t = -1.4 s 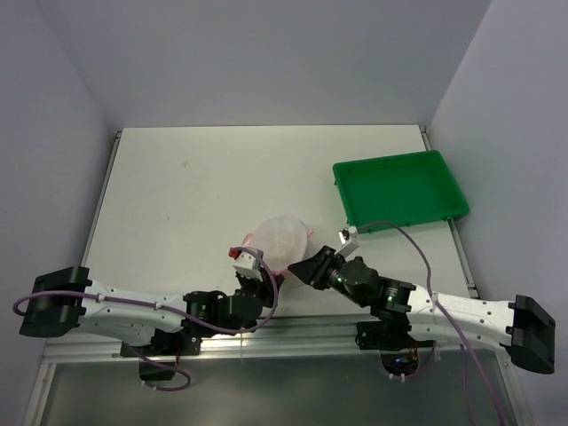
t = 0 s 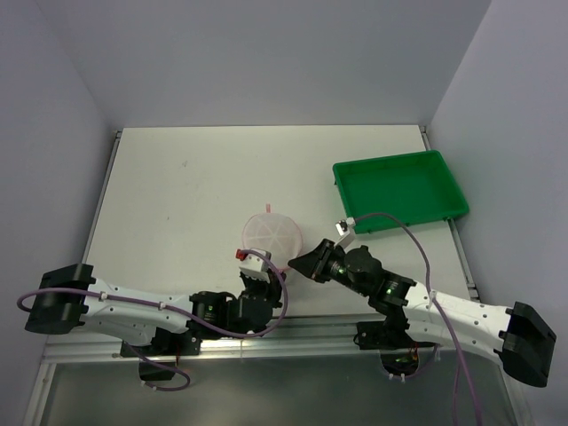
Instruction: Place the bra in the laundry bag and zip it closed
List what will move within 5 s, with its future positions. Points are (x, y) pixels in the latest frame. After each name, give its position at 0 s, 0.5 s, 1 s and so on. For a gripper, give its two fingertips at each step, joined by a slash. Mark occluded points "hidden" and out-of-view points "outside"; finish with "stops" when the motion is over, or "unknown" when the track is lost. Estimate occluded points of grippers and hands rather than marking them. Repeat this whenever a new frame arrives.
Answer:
white mesh laundry bag with pink trim: (272, 244) (274, 249) (268, 248) (270, 249) (271, 252) (272, 254) (271, 256) (266, 258) (268, 260) (271, 262) (264, 264)
robot's left gripper: (284, 273)/(284, 273) (261, 276)/(261, 276) (268, 276)/(268, 276) (282, 275)/(282, 275) (255, 273)/(255, 273) (262, 275)/(262, 275) (285, 276)/(285, 276) (268, 274)/(268, 274) (247, 272)/(247, 272) (268, 276)/(268, 276) (282, 285)/(282, 285)
robot's right gripper: (290, 261)/(292, 262) (301, 239)/(301, 239) (283, 245)/(299, 246) (286, 256)/(286, 256) (295, 242)/(295, 242) (288, 255)/(302, 256) (290, 264)/(298, 265) (301, 246)/(301, 246) (292, 232)/(293, 232) (288, 272)/(301, 273) (284, 268)/(293, 270)

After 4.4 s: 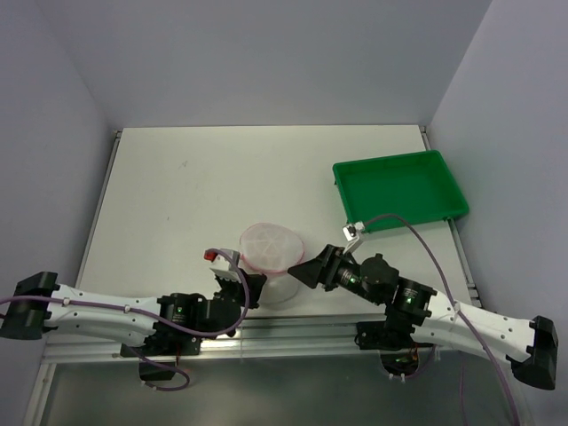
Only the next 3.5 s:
white mesh laundry bag with pink trim: (272, 262) (266, 264) (254, 264) (260, 261) (269, 257) (257, 250) (254, 239) (255, 230)
robot's left gripper: (265, 275)/(265, 275) (281, 285)/(281, 285) (282, 285)/(282, 285) (282, 285)/(282, 285) (260, 284)/(260, 284) (247, 276)/(247, 276) (229, 276)/(243, 277) (215, 264)/(242, 266)
robot's right gripper: (288, 269)/(301, 269) (285, 269)/(293, 271) (277, 266)/(288, 268) (280, 265)/(280, 265) (287, 252)/(287, 252) (273, 238)/(273, 238) (268, 231)/(268, 231) (266, 224)/(285, 224)

